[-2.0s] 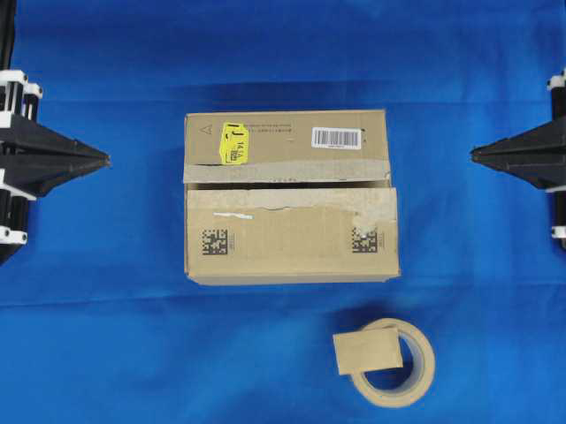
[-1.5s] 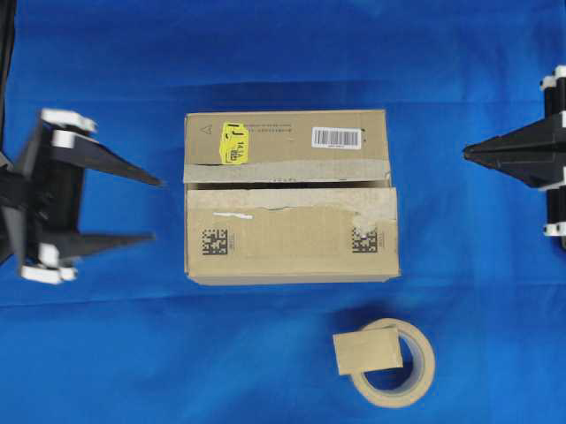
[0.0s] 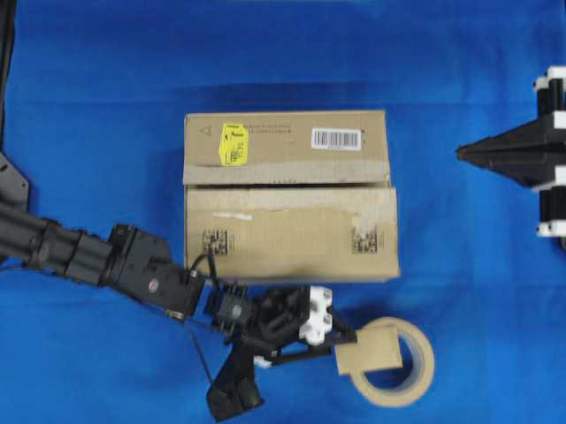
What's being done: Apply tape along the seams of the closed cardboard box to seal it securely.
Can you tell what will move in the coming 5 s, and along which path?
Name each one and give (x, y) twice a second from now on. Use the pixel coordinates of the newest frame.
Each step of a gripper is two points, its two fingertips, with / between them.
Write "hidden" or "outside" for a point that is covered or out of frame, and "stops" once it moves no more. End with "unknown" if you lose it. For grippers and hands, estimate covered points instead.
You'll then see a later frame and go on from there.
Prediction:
strip of brown packing tape: (368, 351) (371, 351) (368, 356) (356, 334) (331, 271) (304, 198) (299, 190) (294, 185) stops
robot's left gripper: (364, 346)/(334, 358) (352, 349)/(346, 351) (349, 357)/(346, 358) (360, 354)/(357, 355) (322, 271)/(319, 273) (293, 173)/(292, 175) (292, 174)/(290, 177) (276, 174)/(275, 177) (267, 176)/(266, 179) stops
robot's right gripper: (469, 163)/(468, 140) (468, 165)/(466, 142) (467, 165)/(466, 143) (466, 167)/(464, 145) (464, 168)/(463, 146) (457, 170)/(456, 148) (455, 168)/(454, 147) (446, 169)/(445, 148) (409, 171)/(409, 150) (331, 172)/(333, 130) (288, 180)/(291, 133)

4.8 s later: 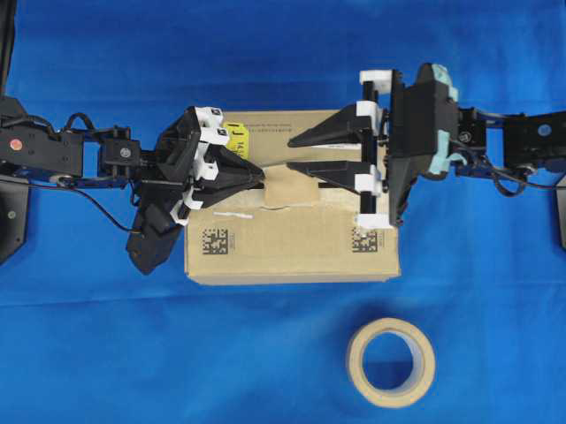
strip of brown packing tape: (291, 185) (290, 185) (289, 185) (287, 185) (281, 184) (277, 183) (274, 183) (271, 182) stops
robot's left gripper: (267, 176)/(265, 178) (267, 175)/(265, 178) (265, 173)/(263, 176) (265, 170)/(263, 172) (273, 153)/(254, 181) (273, 153)/(249, 179) (272, 156)/(245, 181) (262, 155)/(234, 180) (246, 153)/(220, 179) (250, 128)/(244, 175) (251, 145)/(250, 173)
robot's right gripper: (292, 176)/(295, 128) (285, 190)/(288, 146) (288, 199)/(292, 158) (291, 200)/(296, 159) (292, 199)/(296, 159) (292, 199)/(297, 159) (294, 201)/(299, 161) (295, 200)/(300, 161) (295, 200)/(300, 161) (295, 199)/(300, 159) (294, 156)/(300, 123)

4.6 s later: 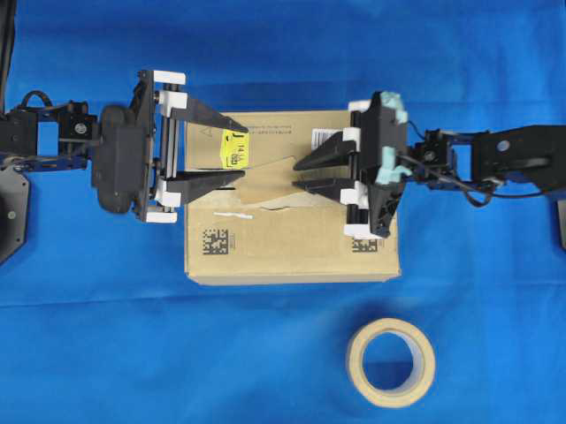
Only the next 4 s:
robot's left gripper: (250, 126)/(245, 175) (254, 161)/(254, 172) (273, 178)/(272, 182) (263, 180)/(263, 184) (237, 181)/(237, 184) (274, 179)/(274, 183) (273, 196)/(273, 200) (258, 215)/(258, 219) (230, 213)/(230, 216)
robot's right gripper: (296, 196)/(300, 156) (292, 149)/(295, 130) (275, 167)/(277, 152) (273, 177)/(275, 162) (301, 180)/(304, 165) (276, 170)/(279, 154) (270, 190)/(272, 174) (277, 197)/(279, 182) (315, 205)/(317, 191)

